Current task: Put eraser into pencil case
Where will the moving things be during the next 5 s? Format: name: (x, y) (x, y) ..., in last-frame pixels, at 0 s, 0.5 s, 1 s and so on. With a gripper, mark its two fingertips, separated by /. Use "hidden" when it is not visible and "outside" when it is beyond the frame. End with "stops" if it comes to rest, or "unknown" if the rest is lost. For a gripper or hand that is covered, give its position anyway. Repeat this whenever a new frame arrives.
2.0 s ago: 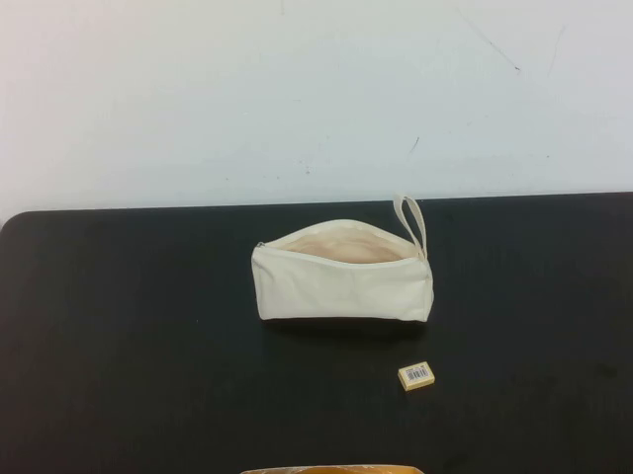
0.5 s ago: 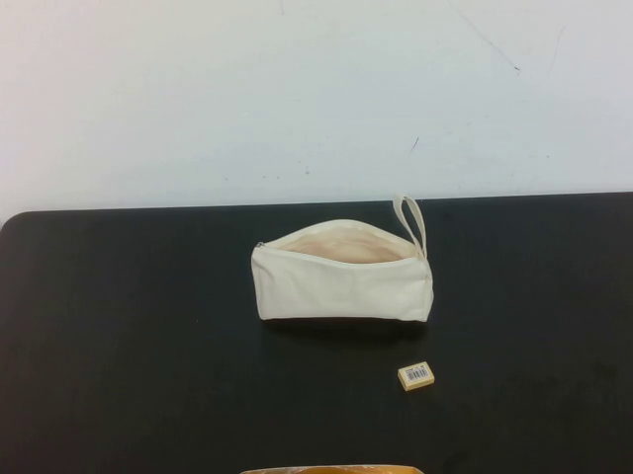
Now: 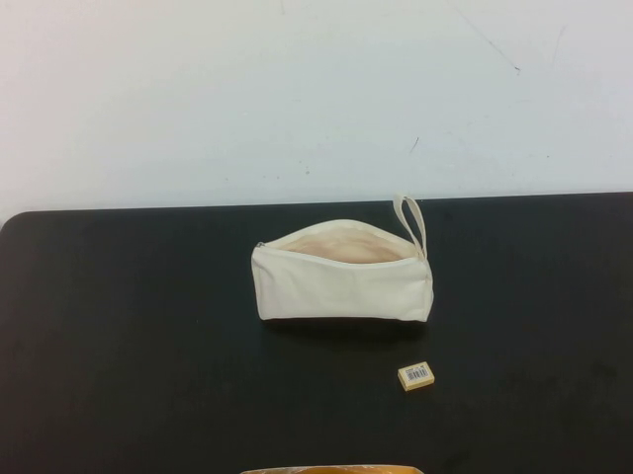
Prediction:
small yellow eraser: (416, 376) (416, 376) (416, 376) (416, 376) (416, 376) (416, 376) (417, 379) (417, 381) (417, 383) (379, 349) (328, 298)
robot's right gripper: outside outside outside (520, 381)/(536, 354) (444, 417)/(443, 364) (410, 414)/(407, 364) (406, 415)/(404, 368) (398, 407)/(406, 373) (417, 412)/(425, 379) (394, 399)/(401, 385) (317, 215)/(326, 202)

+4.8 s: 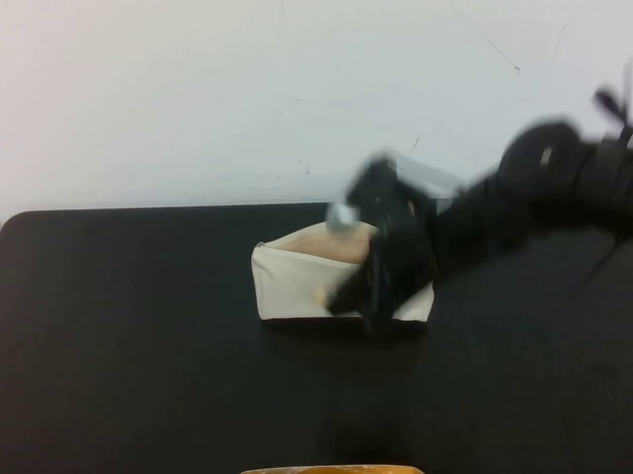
robot's right gripper: (334, 308)/(341, 296) (323, 222)/(335, 208) (355, 207)/(363, 195) (394, 176)/(394, 175) (481, 113)/(481, 113) outside outside outside outside outside outside

